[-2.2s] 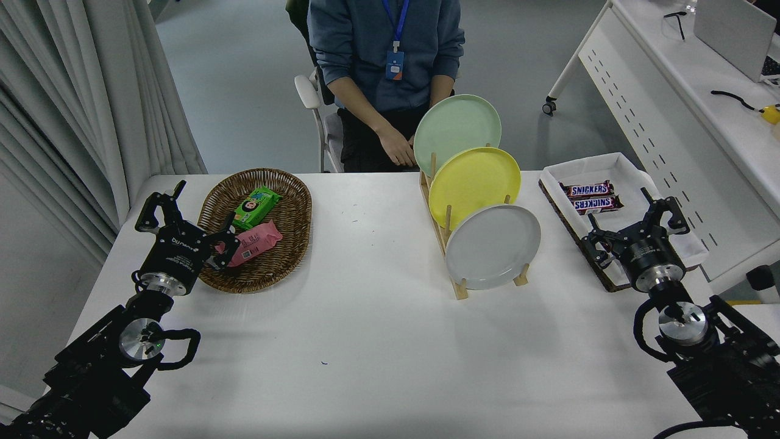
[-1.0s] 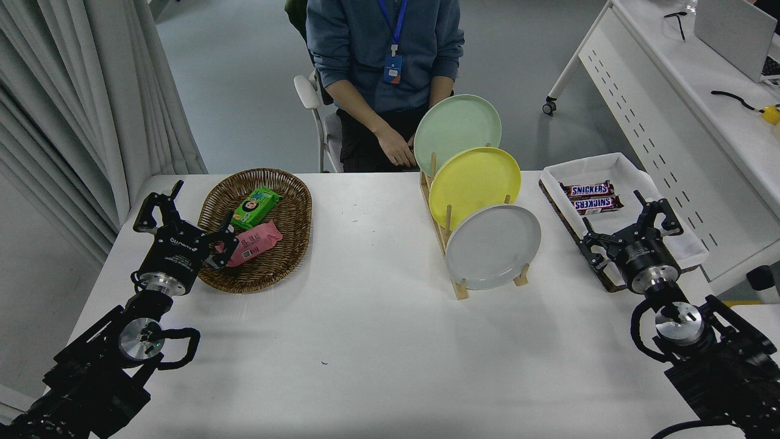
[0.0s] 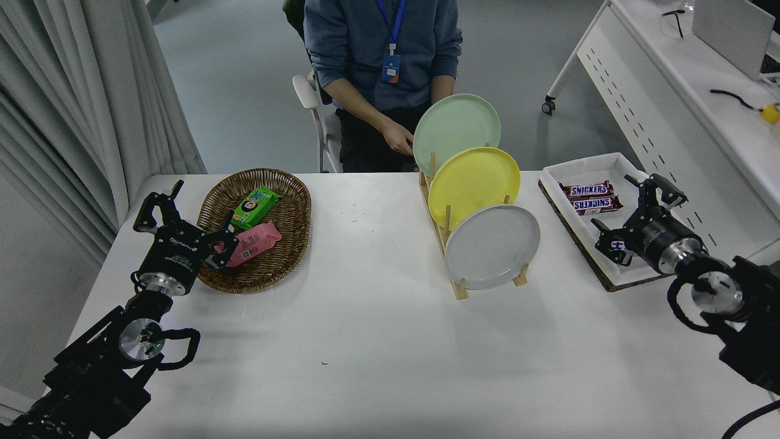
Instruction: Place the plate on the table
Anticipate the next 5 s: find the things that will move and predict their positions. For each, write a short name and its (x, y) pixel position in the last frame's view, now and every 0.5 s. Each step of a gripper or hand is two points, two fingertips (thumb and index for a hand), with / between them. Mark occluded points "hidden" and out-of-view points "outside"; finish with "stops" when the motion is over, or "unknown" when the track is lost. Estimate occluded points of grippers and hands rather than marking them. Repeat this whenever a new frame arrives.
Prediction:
brown chocolate bar: hidden (419, 76) (404, 62) (412, 123) (414, 108) (423, 49) (417, 95) (418, 100) hidden hidden (409, 151)
human hand: (413, 138)/(413, 151) (418, 70)/(430, 85) (404, 67)/(414, 75) (410, 120)/(410, 133) (417, 114)/(416, 127) (429, 75)/(435, 87) (412, 74)/(421, 95) (412, 79)/(425, 96) (417, 121)/(417, 137) (413, 141)/(413, 157) (412, 144)/(412, 158)
robot's right gripper: (634, 179)/(601, 217) (606, 183)/(595, 229) (584, 192)/(576, 241) (594, 177)/(580, 226) (563, 175)/(542, 223) (541, 167)/(532, 217) (521, 168)/(517, 218) (515, 184)/(510, 234) (519, 172)/(514, 220) (512, 169)/(508, 210) (507, 174)/(505, 202)

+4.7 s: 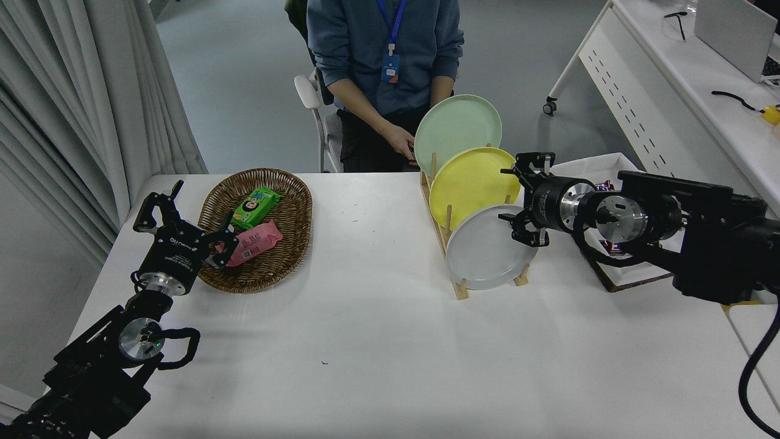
grey plate: (492, 246) (492, 246) (492, 246) (492, 246) (492, 246) (492, 246) (492, 246) (493, 246) (494, 230) (486, 181) (452, 159)
brown chocolate bar: hidden (409, 151) (412, 152) (411, 148) (409, 133) (411, 144) (405, 151) (408, 151) (412, 151) (412, 150) hidden
robot's right gripper: (510, 169)/(506, 206) (505, 177)/(503, 205) (503, 189)/(502, 209) (503, 193)/(502, 208) (503, 194)/(503, 206) (502, 194)/(502, 204) (503, 195)/(503, 202) (505, 195)/(505, 199) (504, 189)/(504, 189) (515, 122)/(515, 122) (491, 85)/(491, 85)

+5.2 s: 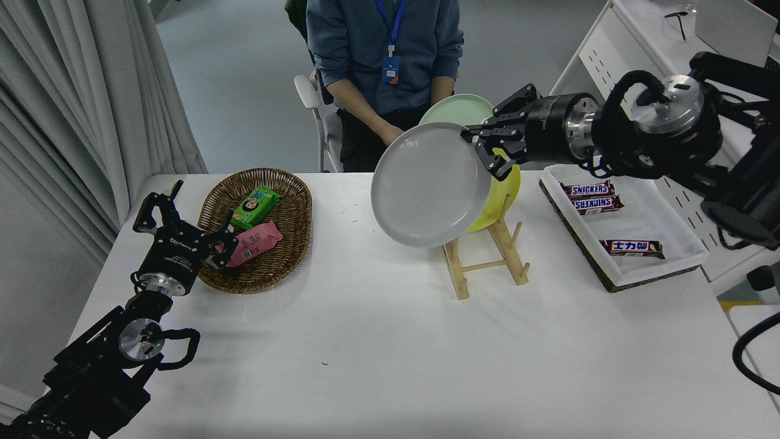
grey plate: (431, 184) (415, 310) (402, 352) (390, 361) stops
robot's right gripper: (472, 131)/(472, 131) (452, 259)/(452, 259) (445, 316)/(445, 316) (434, 331)/(434, 331) (427, 334)/(427, 334) (429, 338)/(429, 338) (445, 323)/(415, 344) (426, 297)/(394, 325) (420, 208)/(394, 249) (524, 106)/(491, 152) (603, 128)/(559, 163)

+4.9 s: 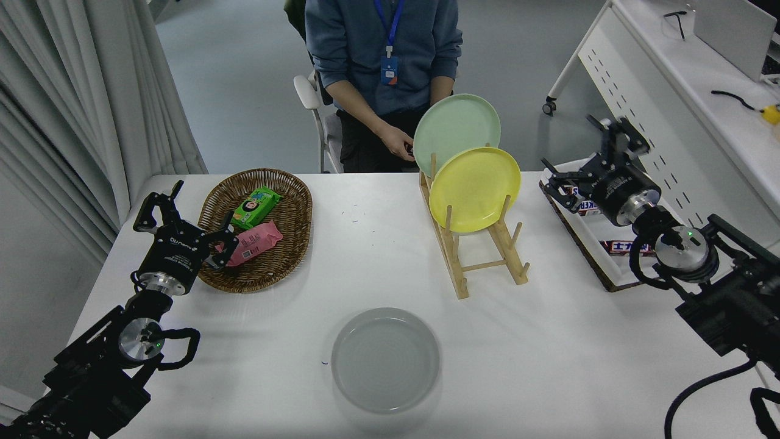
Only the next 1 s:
robot's right gripper: (591, 118)/(548, 156) (652, 165)/(602, 190) (651, 184)/(599, 201)

